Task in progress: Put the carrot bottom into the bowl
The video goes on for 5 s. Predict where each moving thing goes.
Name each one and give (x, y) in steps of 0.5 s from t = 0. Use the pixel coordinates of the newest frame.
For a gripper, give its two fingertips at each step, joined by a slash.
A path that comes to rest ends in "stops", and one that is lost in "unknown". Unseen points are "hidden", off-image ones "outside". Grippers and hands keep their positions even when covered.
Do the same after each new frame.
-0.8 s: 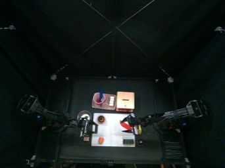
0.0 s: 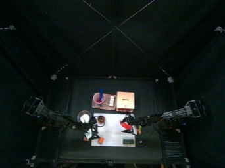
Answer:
orange carrot piece: (101, 140) (101, 140) (101, 140) (101, 141) (101, 141) (97, 137) (90, 127) (86, 119) (86, 118) (85, 117) (84, 117)
left gripper: (101, 137)/(92, 140) (102, 138)/(96, 140) (104, 139)/(99, 141) (104, 140)/(100, 142) (104, 140)/(100, 142) (100, 136)/(96, 138) (93, 126)/(88, 128) (89, 117)/(85, 119) (89, 117)/(85, 119) (89, 116)/(83, 119) (90, 116)/(83, 121)

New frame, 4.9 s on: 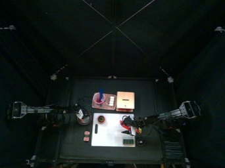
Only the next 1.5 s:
left gripper: (89, 116)/(82, 120) (94, 119)/(89, 124) (99, 122)/(96, 129) (102, 125)/(101, 132)

